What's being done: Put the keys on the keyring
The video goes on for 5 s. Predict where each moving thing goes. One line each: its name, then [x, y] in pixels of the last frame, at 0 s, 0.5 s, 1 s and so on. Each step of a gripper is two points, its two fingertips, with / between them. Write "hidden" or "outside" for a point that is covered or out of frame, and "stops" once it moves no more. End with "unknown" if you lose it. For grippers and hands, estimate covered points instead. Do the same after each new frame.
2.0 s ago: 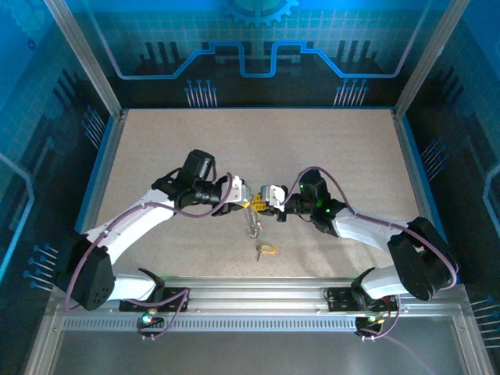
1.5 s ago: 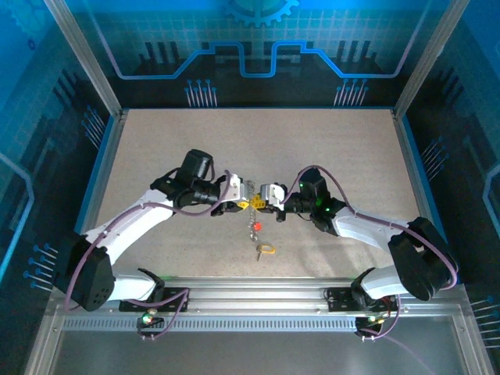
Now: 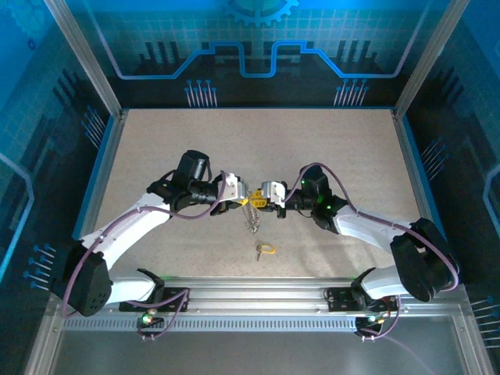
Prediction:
large metal keyring with small rings: [249, 209] [252, 206] [254, 203] [253, 203] [256, 204] [256, 205] [257, 205] [257, 205] stops
robot's left gripper: [247, 200]/[247, 201] [248, 199]/[248, 203] [250, 199]/[250, 206] [253, 192]/[253, 196] [251, 194]/[251, 203] [251, 192]/[251, 201] [251, 196]/[251, 198] [253, 199]/[253, 200] stops
robot's right gripper: [251, 202]/[252, 198] [252, 201]/[252, 200] [255, 195]/[255, 194] [256, 196]/[256, 195] [257, 197]/[257, 196] [257, 198]/[257, 198] [257, 198]/[257, 198] [258, 199]/[258, 199] [259, 201]/[259, 195] [261, 202]/[261, 195] [266, 203]/[267, 195]

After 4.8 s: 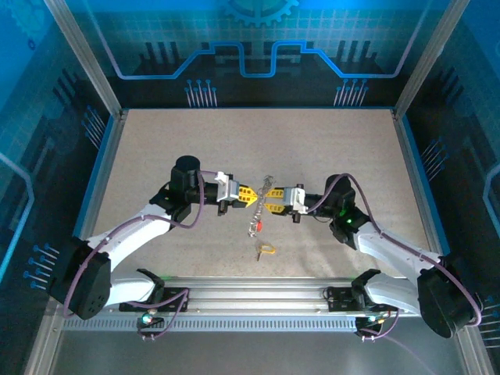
large metal keyring with small rings: [261, 206] [260, 207] [259, 208] [259, 207] [259, 206] [259, 207] [259, 209] [250, 201] [240, 194] [230, 186] [220, 178]
key with red tag: [259, 227] [261, 227] [263, 227] [260, 227] [257, 227] [256, 228] [255, 229] [248, 221] [242, 212] [234, 203] [226, 193]
robot's left gripper: [257, 198]/[257, 198] [257, 200]/[257, 200] [257, 200]/[257, 200] [256, 200]/[256, 200] [256, 198]/[256, 201] [257, 198]/[257, 202] [256, 201]/[256, 202] [255, 197]/[255, 198] [237, 192]/[237, 192] [222, 177]/[223, 177] [215, 169]/[215, 169]
robot's right gripper: [265, 204]/[266, 196] [265, 204]/[266, 196] [263, 204]/[263, 198] [262, 203]/[262, 198] [262, 200]/[262, 199] [262, 201]/[262, 200] [261, 202]/[261, 201] [261, 211]/[263, 193] [271, 190]/[288, 173] [268, 243]/[280, 239] [262, 246]/[270, 244]

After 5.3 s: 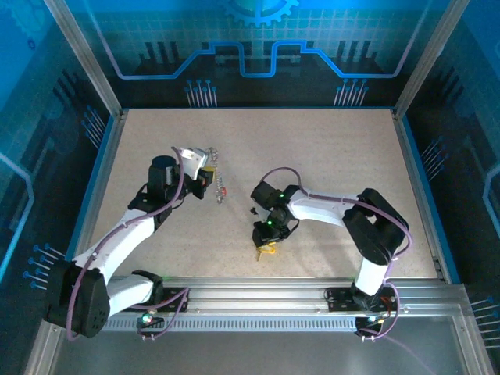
large metal keyring with small rings: [216, 175] [216, 177] [216, 177] [222, 184] [238, 201] [245, 209] [246, 206] [245, 209] [246, 205] [248, 202] [252, 203]
key with red tag: [223, 191] [223, 191] [222, 192] [228, 200] [242, 218] [249, 228] [247, 226] [249, 227] [248, 224] [254, 222] [256, 222]
key with yellow tag: [265, 251] [264, 253] [263, 253] [262, 241] [259, 216] [252, 209] [251, 207] [253, 206] [252, 206] [255, 204] [257, 203]
robot's left gripper: [213, 170]/[213, 170] [212, 169]/[212, 169] [212, 170]/[212, 170] [218, 175]/[219, 175] [234, 192]/[235, 192] [242, 200]/[242, 201] [243, 201]/[243, 202] [243, 201]/[243, 201] [244, 199]/[244, 199] [246, 197]/[246, 197] [250, 195]/[250, 195]
robot's right gripper: [259, 246]/[266, 244] [258, 247]/[265, 246] [259, 248]/[263, 247] [261, 241]/[261, 241] [262, 210]/[262, 209] [252, 203]/[252, 203] [252, 202]/[252, 201] [253, 200]/[253, 200] [252, 201]/[252, 200] [258, 196]/[263, 194] [266, 195]/[270, 187]

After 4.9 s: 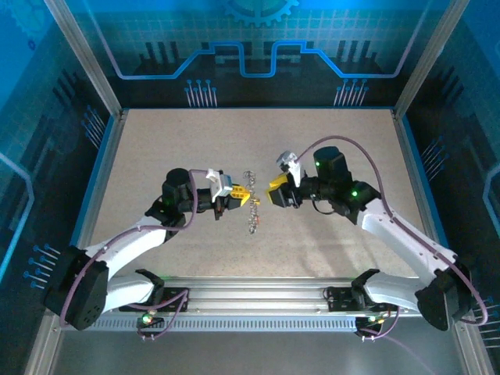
large metal keyring with small rings: [252, 202] [254, 207] [253, 207] [252, 205] [255, 209] [259, 211] stops
key with red tag: [257, 221] [254, 226] [254, 223] [251, 221] [255, 225] [262, 229] [262, 229] [262, 232] [262, 233] [259, 232] [260, 229]
key with yellow tag: [256, 202] [256, 205] [248, 202] [249, 201] [251, 205] [254, 210] [256, 212] [257, 214] [259, 211] [267, 212] [264, 211]
robot's left gripper: [249, 195]/[249, 195] [251, 199]/[252, 199] [252, 198]/[252, 198] [252, 196]/[252, 196] [254, 197]/[255, 204] [257, 203]/[257, 209] [259, 203]/[259, 209] [261, 203]/[261, 210] [261, 207]/[261, 207] [259, 204]/[259, 204] [261, 201]/[261, 201]
robot's right gripper: [266, 193]/[271, 185] [261, 198]/[262, 192] [256, 199]/[257, 193] [255, 197]/[256, 196] [261, 200]/[261, 199] [264, 205]/[264, 205] [265, 206]/[265, 206] [263, 207]/[263, 206] [264, 207]/[264, 207] [269, 204]/[269, 199] [267, 207]/[267, 202]

